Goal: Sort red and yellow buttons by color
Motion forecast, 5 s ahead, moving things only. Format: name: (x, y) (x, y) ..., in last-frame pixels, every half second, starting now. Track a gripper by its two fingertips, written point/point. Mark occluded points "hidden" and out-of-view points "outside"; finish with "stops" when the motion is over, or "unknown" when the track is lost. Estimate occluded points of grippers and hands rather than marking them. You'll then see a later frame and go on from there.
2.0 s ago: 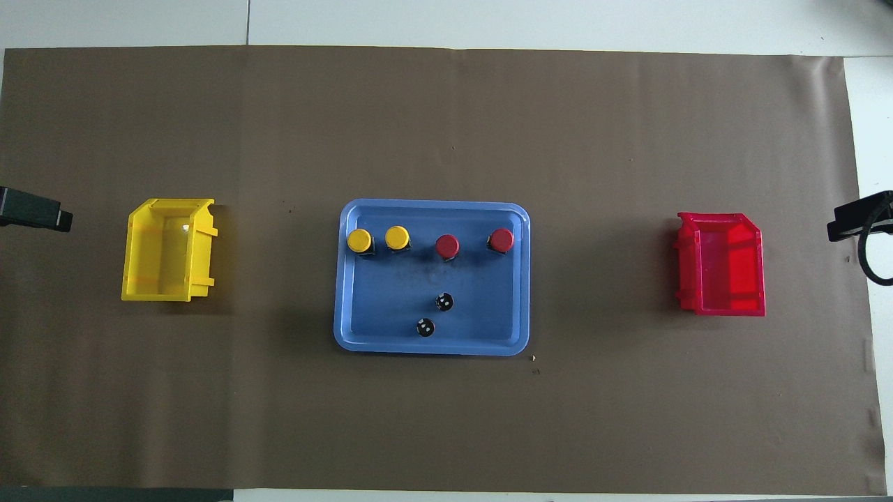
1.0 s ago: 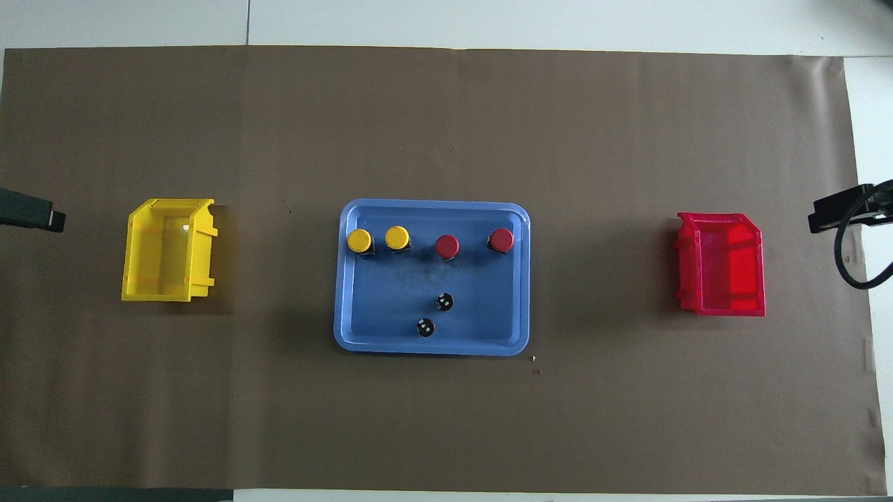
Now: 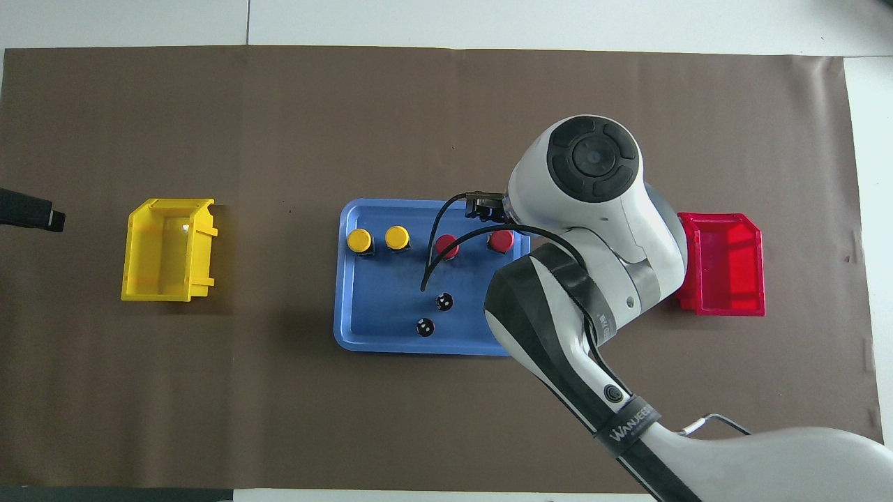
red button: (501, 240) (501, 240) (501, 240) (505, 234) (512, 225) (619, 211) (742, 235) (747, 263) (735, 278) (726, 286) (724, 289)
robot's left gripper: (54, 221)/outside (54, 221)/outside (58, 222)/outside (59, 226)/outside (60, 225)/outside (215, 207)/(149, 210) (332, 231)/(285, 230) (363, 234)/(321, 232) (375, 240)/(335, 238) (369, 241)/(346, 240) (373, 242)/(351, 243)
robot's right gripper: (545, 222)/(488, 215) (540, 241)/(488, 236) (530, 238)/(485, 234) (526, 238)/(485, 235) (519, 231)/(496, 230) (657, 194)/(629, 197) (770, 229)/(744, 234) (763, 251)/(738, 257) (742, 267)/(719, 272) (736, 279)/(714, 284) (739, 283)/(714, 289)

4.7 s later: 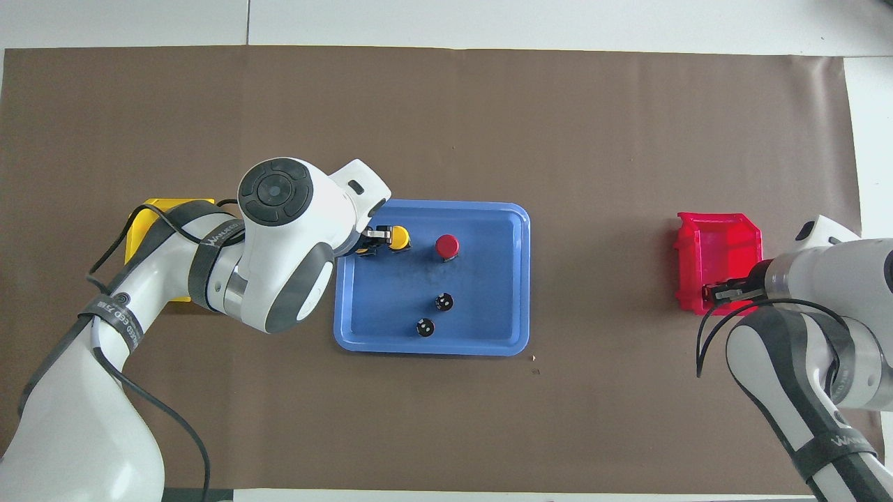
red button: (446, 247) (446, 247) (446, 247) (446, 247) hidden hidden hidden (487, 211) (629, 198) (731, 217) (735, 234)
yellow button: (363, 243) (346, 247) (197, 220) (139, 220) (148, 237) (159, 254) (163, 260) (163, 259) (163, 259) hidden hidden
robot's left gripper: (369, 241)/(347, 241) (361, 242)/(336, 242) (201, 216)/(174, 216) (137, 216)/(111, 217) (155, 247)/(132, 247) (169, 262)/(147, 262) (168, 257)/(143, 257) (168, 252)/(135, 252) (150, 227)/(90, 223) (309, 215)/(250, 219) (407, 230)/(354, 240)
robot's right gripper: (737, 283)/(714, 288) (747, 276)/(716, 283) (702, 223)/(650, 230) (500, 207)/(446, 202) (466, 224)/(418, 220) (472, 233)/(425, 230) (471, 242)/(429, 239) (469, 234)/(447, 232) (659, 178)/(631, 181) (769, 204)/(743, 209) (756, 226)/(732, 232)

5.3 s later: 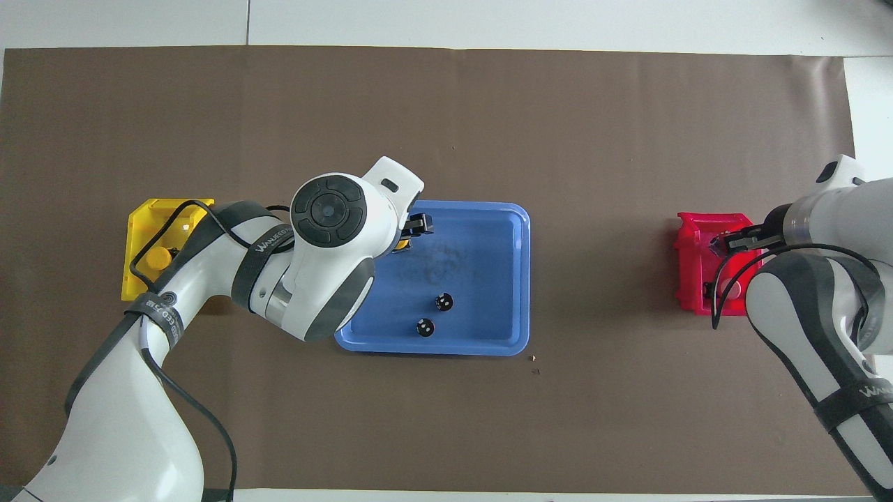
yellow button: (396, 238) (396, 238) (396, 237) (333, 210) (253, 199) (170, 191) (149, 210) (156, 217) (162, 221) stops
robot's left gripper: (413, 228)/(362, 237) (413, 230)/(370, 239) (405, 233)/(384, 238) (356, 201)/(333, 207) (202, 173)/(176, 174) (130, 174)/(105, 175) (153, 202)/(129, 202) (160, 209)/(136, 209) (164, 214)/(141, 214) (172, 220)/(149, 220) (175, 219)/(145, 218)
robot's right gripper: (749, 232)/(726, 238) (735, 237)/(713, 243) (746, 235)/(710, 245) (809, 215)/(757, 226) outside/(831, 228) outside/(851, 223) outside/(863, 220) outside/(865, 223) outside/(855, 231) outside/(845, 230) outside/(831, 230)

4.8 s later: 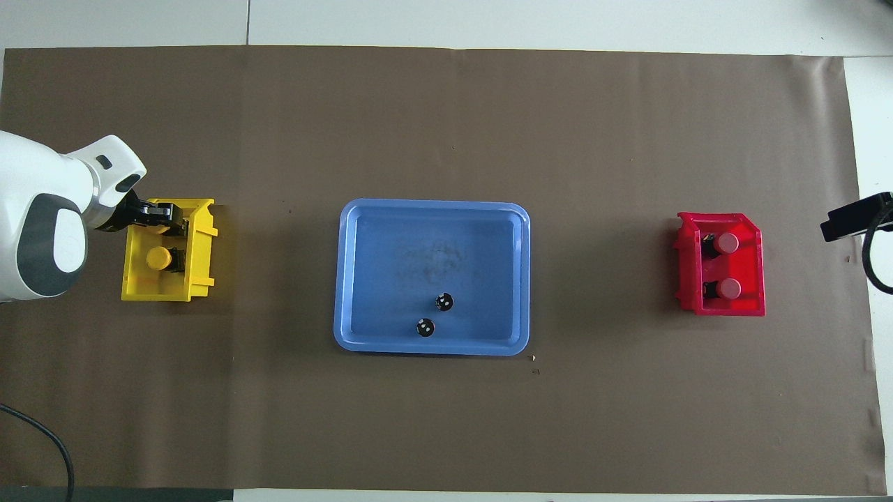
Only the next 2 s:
robot's left gripper: (175, 220)/(145, 219) (167, 211)/(129, 209) (130, 178)/(67, 175) (56, 204)/outside (52, 234)/outside

